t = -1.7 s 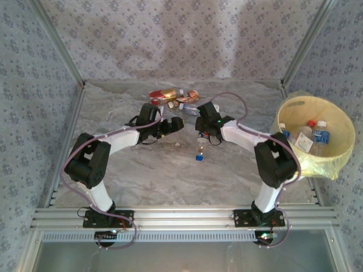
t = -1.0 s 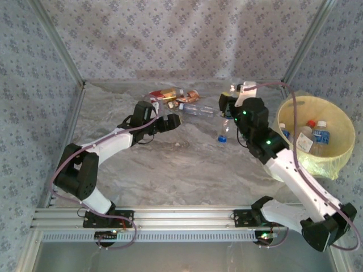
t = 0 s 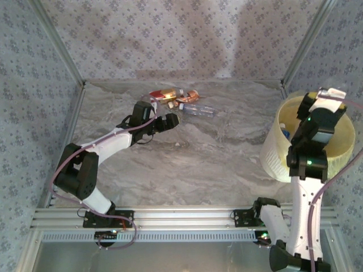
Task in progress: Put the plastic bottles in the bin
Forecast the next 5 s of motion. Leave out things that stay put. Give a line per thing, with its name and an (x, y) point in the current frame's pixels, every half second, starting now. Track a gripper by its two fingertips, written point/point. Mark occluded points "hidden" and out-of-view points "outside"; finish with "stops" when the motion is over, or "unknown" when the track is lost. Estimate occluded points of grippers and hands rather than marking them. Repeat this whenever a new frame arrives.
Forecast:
clear bottle with white cap: (199, 110) (199, 110) (199, 110) (199, 110) (199, 110) (199, 110) (199, 110) (198, 110) (198, 110) (196, 115) (206, 105)
robot's left gripper: (163, 126)/(177, 120) (164, 129)/(178, 123) (164, 131)/(178, 125) (165, 133)/(179, 126) (166, 132)/(179, 125) (163, 130)/(176, 123) (143, 126)/(158, 118) (131, 131)/(146, 122) stops
robot's right gripper: (317, 95)/(336, 102) (297, 103)/(326, 114) (302, 96)/(328, 110) (286, 92)/(308, 105) (298, 103)/(318, 119) (257, 88)/(278, 95) (203, 91)/(222, 88) (195, 106)/(210, 98) (194, 114)/(204, 103) (192, 122)/(197, 114) (200, 109)/(208, 103)

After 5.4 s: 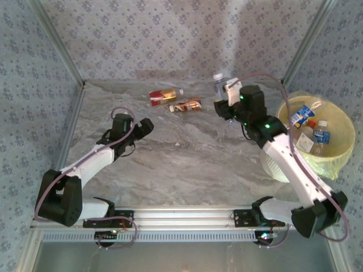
clear bottle with white cap: (224, 98) (298, 96) hidden hidden (326, 142) stops
robot's left gripper: (135, 134)/(149, 124) (139, 134)/(153, 124) (143, 131)/(156, 121) (144, 130)/(158, 120) (144, 129)/(158, 120) (147, 119)/(162, 112) (154, 106)/(170, 105) (173, 105)/(184, 115) (178, 109)/(183, 119) (180, 115)/(183, 120) (173, 121)/(178, 124)
robot's right gripper: (217, 101)/(228, 97) (286, 98)/(301, 102) (325, 120)/(339, 128) (329, 125)/(352, 137) (306, 114)/(331, 127) (250, 97)/(272, 101) (219, 99)/(240, 100) (221, 99)/(242, 101) (222, 102)/(243, 103) (221, 103)/(243, 104) (221, 114)/(241, 117)

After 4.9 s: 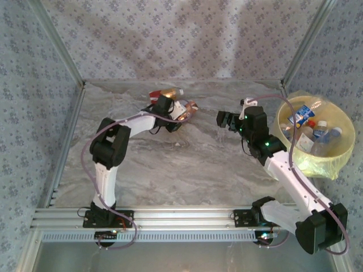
brown coffee bottle: (185, 113) (187, 108) (190, 106) (195, 109) (200, 111) (216, 110) (251, 108) hidden hidden (315, 131) (314, 129)
robot's left gripper: (175, 120)/(179, 125) (176, 123)/(180, 125) (185, 121)/(188, 124) (190, 124)/(192, 127) (189, 121)/(195, 128) (179, 112)/(189, 120) (149, 107)/(165, 107) (142, 112)/(159, 109) (144, 110)/(161, 106) stops
robot's right gripper: (221, 113)/(242, 116) (211, 115)/(227, 118) (193, 108)/(206, 108) (191, 99)/(200, 101) (195, 100)/(201, 101) (211, 97)/(220, 98) (241, 90)/(254, 91) (306, 92)/(322, 98) (341, 116)/(355, 127) (329, 116)/(341, 127) (321, 112)/(338, 128)

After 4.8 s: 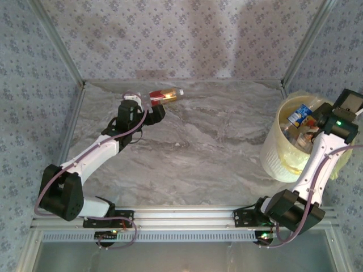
red and gold bottle: (166, 96) (166, 96) (166, 96) (166, 96) (166, 96) (166, 96) (168, 96) (172, 102) (175, 114) (179, 126) (188, 127)
robot's left gripper: (145, 113)/(161, 108) (145, 113)/(161, 108) (145, 111)/(162, 108) (144, 98)/(163, 97) (141, 91)/(156, 97) (145, 91)/(157, 101) (151, 90)/(159, 103) (161, 96)/(167, 105) (165, 110)/(172, 118) (166, 128)/(175, 136) (174, 130)/(184, 138)
robot's right gripper: (323, 114)/(337, 126) (318, 106)/(339, 124) (293, 100)/(313, 115) (253, 95)/(272, 100) (219, 111)/(237, 107) (221, 109)/(241, 105) (220, 105)/(240, 102) (220, 106)/(240, 102) (226, 108)/(247, 109) (215, 123)/(232, 128) (198, 121)/(209, 128)

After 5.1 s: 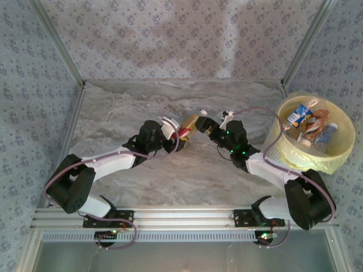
red and gold bottle: (190, 126) (196, 127) (198, 126) (205, 123) (236, 114) (277, 105) (314, 111) (315, 123) (315, 130) (315, 133) (314, 135)
robot's left gripper: (176, 130)/(185, 139) (184, 131)/(192, 140) (183, 128)/(195, 142) (175, 117)/(189, 131) (160, 112)/(179, 121) (158, 111)/(177, 118) (158, 109)/(177, 116) stops
robot's right gripper: (196, 120)/(206, 127) (191, 119)/(200, 127) (194, 120)/(201, 125) (200, 116)/(210, 119) (218, 110)/(232, 110) (267, 95)/(285, 99) (319, 98)/(336, 109) (316, 111)/(327, 127) (323, 111)/(342, 134) (321, 123)/(341, 144) (325, 107)/(350, 128)

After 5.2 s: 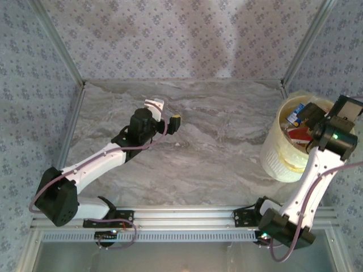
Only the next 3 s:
blue-label Pepsi bottle: (299, 115) hidden hidden hidden (301, 114) (304, 114) (308, 113)
brown coffee bottle: (315, 126) (316, 125) (317, 124) (317, 124) (318, 124) (320, 124) (323, 124)
robot's left gripper: (159, 110)/(178, 116) (155, 109)/(174, 114) (106, 111)/(128, 106) (86, 132)/(106, 122) (99, 133)/(119, 129) (98, 135)/(117, 131) (97, 134)/(116, 130)
robot's right gripper: (308, 113)/(329, 132) (293, 102)/(318, 116) (241, 105)/(263, 104) (221, 123)/(240, 115) (234, 133)/(253, 129) stops

